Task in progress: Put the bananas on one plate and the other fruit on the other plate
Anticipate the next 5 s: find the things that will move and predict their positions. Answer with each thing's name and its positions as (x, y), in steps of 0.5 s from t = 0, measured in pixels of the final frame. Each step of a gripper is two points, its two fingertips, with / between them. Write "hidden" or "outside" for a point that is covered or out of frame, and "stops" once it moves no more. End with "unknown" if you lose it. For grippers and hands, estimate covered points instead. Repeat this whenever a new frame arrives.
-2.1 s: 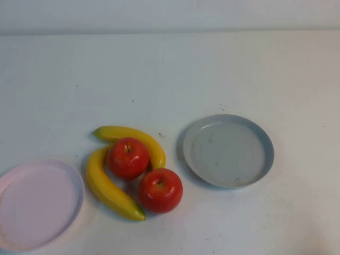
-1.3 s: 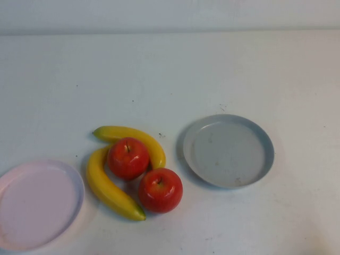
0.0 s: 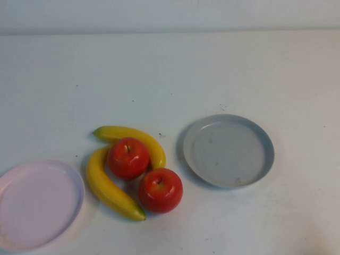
red apple: (160, 191) (160, 191) (160, 191) (160, 191) (160, 191) (161, 192) (162, 193) (164, 194) (165, 195) (166, 190) (123, 166)
robot's left gripper: outside (40, 186)/(40, 186) (115, 159)/(115, 159) (158, 173)/(158, 173) (151, 168)/(174, 193) (156, 171)/(179, 200) (154, 170)/(176, 198) (157, 167)/(181, 195) (158, 176)/(181, 204) (160, 178)/(180, 201) (137, 127)/(162, 152)

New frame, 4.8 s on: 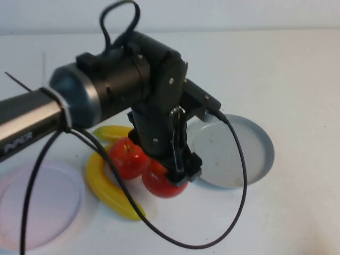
red apple: (165, 176) (62, 151) (39, 176) (42, 180) (44, 183) stops
red apple: (128, 158) (128, 158) (128, 158) (128, 158) (128, 158) (128, 158) (128, 158) (127, 157) (127, 157) (118, 143) (89, 147)
robot's left gripper: (157, 157)/(180, 181) (49, 134)/(79, 149) (25, 163)/(55, 173) (25, 167)/(60, 177) (17, 147)/(56, 154) (84, 137)/(117, 155) (110, 127)/(139, 145) (114, 144)/(140, 163) (116, 145)/(137, 162) (105, 129)/(130, 145) (80, 120)/(109, 136)

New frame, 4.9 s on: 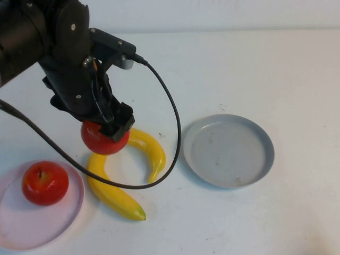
red apple: (45, 183) (45, 183) (45, 183) (47, 179) (50, 174) (49, 177) (46, 178) stops
red apple: (105, 132) (22, 207) (20, 215) (19, 222) (21, 225) stops
robot's left gripper: (89, 118)/(117, 134) outside/(33, 206) outside/(27, 227) outside/(33, 226) outside/(31, 204) (11, 181)/(13, 182) outside outside outside outside outside

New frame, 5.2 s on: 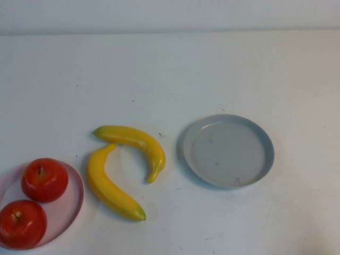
yellow banana: (110, 187) (110, 187) (110, 187) (110, 187) (110, 187) (110, 187) (111, 187) (140, 140) (171, 134) (201, 140) (231, 147)
robot's right gripper: outside outside outside (261, 184)/(261, 184) (141, 201)/(156, 185) (104, 207)/(120, 189) (113, 211)/(128, 195) (123, 165)/(138, 154) (225, 153)/(241, 147) (225, 165)/(249, 161) (158, 133)/(175, 118)

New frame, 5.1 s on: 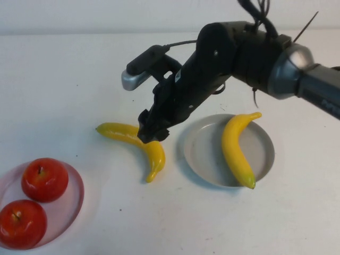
yellow banana: (138, 142) (143, 130) (147, 118) (166, 122) (194, 137) (210, 147) stops
robot's right gripper: (144, 136)/(161, 121) (144, 152)/(157, 136) (152, 148)/(162, 139) (188, 117)/(205, 113) (206, 155)/(223, 153) (204, 150)/(229, 149) (240, 124)/(241, 124) (286, 128)/(286, 128) (289, 142)/(289, 142) outside outside

